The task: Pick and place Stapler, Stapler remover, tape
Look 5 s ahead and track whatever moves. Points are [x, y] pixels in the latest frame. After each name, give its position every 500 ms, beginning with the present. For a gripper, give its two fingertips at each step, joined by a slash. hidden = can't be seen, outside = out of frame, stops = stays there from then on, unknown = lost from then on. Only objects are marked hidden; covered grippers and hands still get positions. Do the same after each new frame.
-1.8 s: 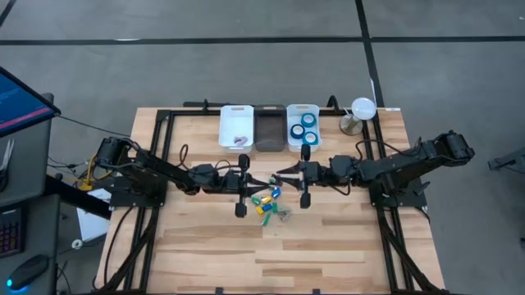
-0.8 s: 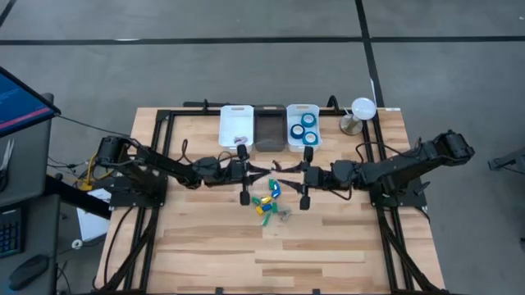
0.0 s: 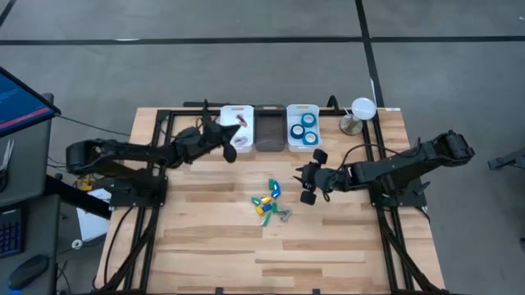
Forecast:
pink staple remover: [241, 120] [240, 127] [239, 132] [241, 133] stops
gray staple remover: [284, 215] [284, 215] [284, 215] [284, 215] [284, 215] [284, 215] [284, 215] [284, 215] [283, 215] [282, 210] [277, 189]
robot's left gripper: [240, 125]/[240, 125] [235, 124]/[235, 124] [240, 135]/[240, 135] [240, 137]/[241, 137] [237, 132]/[241, 135] [244, 136]/[247, 140] [258, 160]/[260, 166] [258, 179]/[259, 186] [258, 179]/[259, 186] [258, 179]/[259, 186] [261, 182]/[262, 188]
robot's right gripper: [294, 176]/[296, 170] [292, 178]/[293, 172] [292, 178]/[293, 172] [292, 178]/[293, 172] [292, 178]/[293, 172] [293, 187]/[293, 181] [290, 215]/[288, 210] [286, 222]/[284, 217] [287, 222]/[284, 217] [284, 215]/[284, 215] [277, 194]/[277, 194]

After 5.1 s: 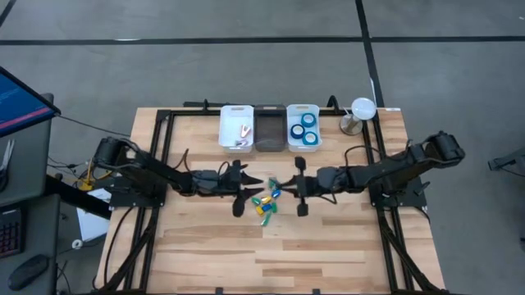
gray staple remover: [276, 184] [274, 178] [274, 176] [275, 175] [275, 175] [274, 175] [274, 174] [274, 173] [274, 172] [258, 151] [234, 118]
robot's left gripper: [264, 182]/[264, 189] [273, 183]/[273, 189] [275, 183]/[275, 190] [272, 180]/[274, 187] [272, 179]/[273, 185] [272, 181]/[273, 185] [272, 182]/[272, 183] [272, 183]/[272, 183] [272, 182]/[272, 182] [258, 157]/[258, 157] [236, 125]/[236, 125]
robot's right gripper: [275, 188]/[275, 188] [273, 181]/[273, 181] [273, 181]/[273, 181] [274, 181]/[274, 181] [274, 181]/[274, 181] [273, 180]/[273, 180] [273, 180]/[273, 180] [273, 181]/[274, 180] [274, 185]/[275, 179] [275, 187]/[276, 178] [275, 180]/[276, 172]

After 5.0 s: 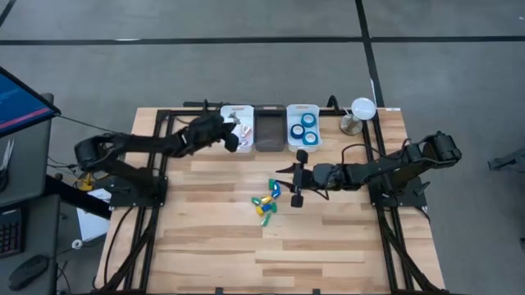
gray staple remover: [234, 118] [234, 125] [239, 133] stops
robot's left gripper: [236, 125]/[236, 125] [236, 131]/[236, 131] [235, 129]/[238, 131] [237, 128]/[240, 130] [254, 158]/[255, 162] [258, 187]/[259, 192] stops
robot's right gripper: [275, 180]/[276, 172] [275, 180]/[276, 173] [275, 180]/[276, 173] [276, 181]/[277, 173] [278, 199]/[277, 192] [276, 212]/[274, 206] [275, 194]/[274, 189] [276, 191]/[275, 185] [276, 196]/[274, 191] [277, 200]/[273, 188] [279, 205]/[275, 195]

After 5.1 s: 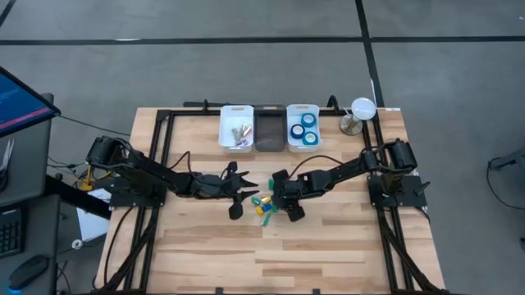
robot's left gripper: [258, 187]/[259, 191] [258, 187]/[259, 191] [258, 187]/[259, 191] [258, 186]/[259, 191] [254, 187]/[254, 192] [236, 179]/[238, 183] stops
robot's right gripper: [280, 206]/[276, 196] [281, 204]/[278, 198] [279, 203]/[277, 198] [277, 192]/[275, 187] [273, 169]/[272, 164] [268, 134]/[267, 128] [271, 129]/[272, 125] [271, 135]/[272, 131] [271, 130]/[272, 126] [273, 139]/[274, 130] [276, 146]/[277, 134]

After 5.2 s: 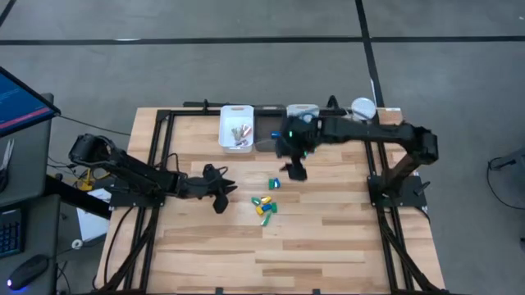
robot's right gripper: [280, 170]/[279, 158] [281, 195]/[278, 183] [280, 189]/[278, 177] [275, 190]/[273, 175] [276, 192]/[273, 177] stops

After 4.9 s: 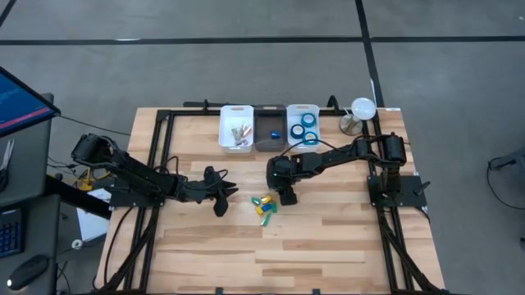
blue mini stapler: hidden hidden hidden hidden hidden [279, 171] hidden hidden hidden hidden [266, 123]
robot's right gripper: [277, 189]/[276, 180] [278, 188]/[277, 180] [275, 177]/[273, 167] [277, 172]/[276, 166] [276, 177]/[275, 167] [279, 178]/[278, 167] [280, 178]/[280, 169] [280, 174]/[280, 171] [276, 168]/[276, 165] [265, 144]/[265, 140] [267, 127]/[267, 124]

